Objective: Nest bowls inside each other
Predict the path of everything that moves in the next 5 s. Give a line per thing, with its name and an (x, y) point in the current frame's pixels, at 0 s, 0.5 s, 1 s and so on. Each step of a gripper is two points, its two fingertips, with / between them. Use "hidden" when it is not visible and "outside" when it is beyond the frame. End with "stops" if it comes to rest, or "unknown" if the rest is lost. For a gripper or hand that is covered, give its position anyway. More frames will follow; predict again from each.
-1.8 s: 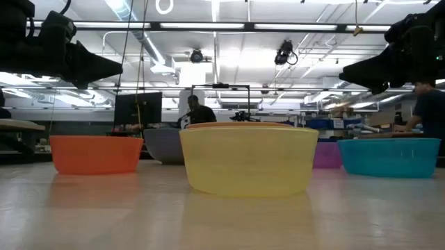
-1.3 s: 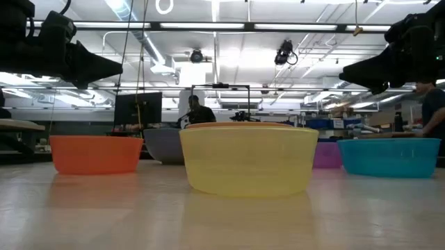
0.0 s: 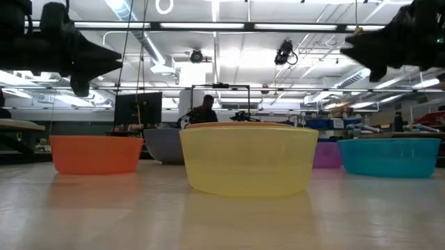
robot's left gripper: (121, 63)/(120, 55) (128, 37)/(128, 31) outside (163, 7)/outside (166, 13)/(168, 6) (156, 54)/(160, 52) (151, 54)/(155, 52) stops
robot's right gripper: (345, 39)/(341, 48) (322, 8)/(319, 19) (250, 25)/(250, 33) (219, 2)/(221, 11) (218, 1)/(220, 10) (222, 48)/(228, 51) (195, 106)/(205, 109) (191, 118)/(203, 123) (198, 123)/(210, 127) (193, 141)/(206, 144) (198, 148)/(203, 149)

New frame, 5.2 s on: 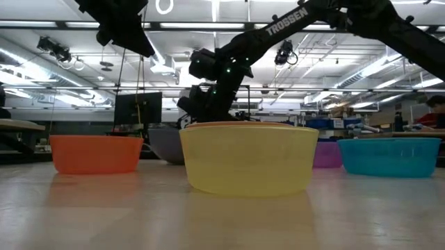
gray bowl: (181, 144) (205, 100) (232, 118) (243, 130) (243, 130) (240, 132) (242, 130) (241, 135) (241, 140) stops
robot's left gripper: (150, 55)/(154, 54) (149, 57)/(153, 55) (149, 58)/(153, 56) (149, 58)/(153, 56) (149, 58)/(153, 56) (149, 58)/(153, 56) (149, 59)/(152, 56) (149, 59)/(152, 56) (147, 60)/(151, 58) stops
robot's right gripper: (200, 144)/(200, 144) (222, 93)/(222, 93) (245, 113)/(245, 113) (249, 124)/(256, 121) (245, 106)/(258, 102) (246, 94)/(258, 90) (227, 112)/(241, 111) (247, 95)/(260, 92) (299, 88)/(308, 85) (305, 131)/(314, 129) (304, 151)/(313, 150)

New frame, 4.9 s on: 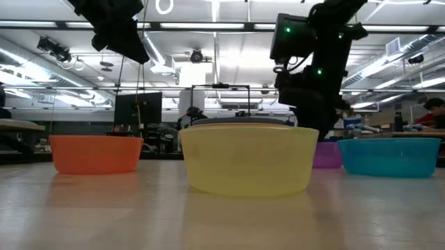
purple translucent bowl: (319, 155) (315, 148) (310, 141) (277, 122) (243, 103) hidden hidden hidden hidden hidden hidden
teal translucent bowl: (389, 158) (389, 158) (389, 158) (389, 158) (389, 158) (389, 158) (389, 158) (389, 158) (389, 158) (371, 146) (293, 89)
robot's right gripper: (303, 148)/(312, 146) (305, 154)/(308, 153) (293, 137)/(293, 137) (250, 72)/(250, 72) (230, 93)/(230, 93) (227, 92)/(233, 98) (325, 94)/(330, 94) (377, 123)/(383, 118) (386, 153)/(394, 148) (381, 156)/(381, 155) (303, 87)/(303, 87)

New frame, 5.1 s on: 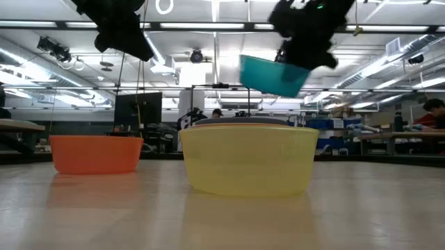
teal translucent bowl: (274, 76) (244, 112) hidden hidden hidden hidden hidden hidden hidden hidden hidden
red-orange translucent bowl: (96, 154) (96, 154) (96, 154) (96, 154) (96, 154) (82, 154) (114, 125) (163, 117) (213, 116) (236, 120) hidden
robot's left gripper: (149, 59)/(153, 56) (149, 59)/(153, 56) (145, 65)/(147, 61) (113, 105)/(106, 105) (104, 138)/(96, 140) (103, 152)/(100, 154) (118, 133)/(118, 133) (202, 58)/(202, 58) (224, 96)/(225, 95) (220, 100)/(226, 95) (204, 40)/(208, 31)
robot's right gripper: (282, 87)/(282, 87) (252, 118)/(253, 119) (251, 107)/(260, 110) (274, 78)/(283, 81) (280, 73)/(289, 77) (280, 73)/(288, 77) (284, 75)/(292, 78) (308, 78)/(315, 78) (343, 69)/(350, 68) (344, 69)/(352, 69) (331, 69)/(341, 77)

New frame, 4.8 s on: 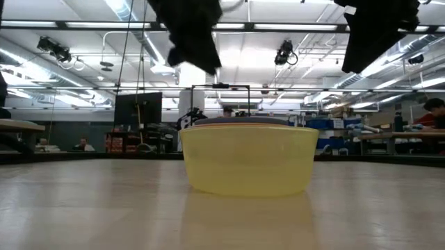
yellow translucent bowl: (249, 160) (249, 160) (255, 118) (261, 76) (268, 33) (242, 93) (241, 114) (242, 129) stops
robot's left gripper: (215, 74)/(220, 68) (181, 27)/(183, 18) (169, 25)/(171, 17) (169, 26)/(171, 17) (170, 26)/(172, 18) (172, 27)/(174, 20) (172, 27)/(174, 21) (173, 25)/(175, 19) outside outside outside
robot's right gripper: (346, 72)/(354, 72) (299, 65)/(311, 80) (298, 113)/(311, 127) (290, 172)/(302, 180) (273, 79)/(273, 80) (249, 108)/(249, 108) (247, 108)/(256, 117) (240, 63)/(247, 75) outside outside outside

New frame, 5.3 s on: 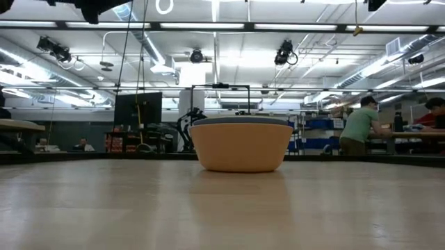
robot's left gripper: outside (126, 21)/(124, 13) (127, 42)/(125, 35) (110, 12)/(111, 5) outside outside (99, 1)/outside (106, 32)/(108, 28) (111, 50)/(112, 46) (117, 75)/(119, 72) (117, 75)/(119, 72)
robot's right gripper: outside (344, 16)/(335, 28) (345, 52)/(336, 61) (343, 62)/(335, 70) (341, 63)/(334, 71) (341, 63)/(334, 71) (341, 64)/(334, 73) (341, 70)/(335, 79) (340, 71)/(334, 79) (340, 71)/(335, 79) (340, 76)/(335, 85)

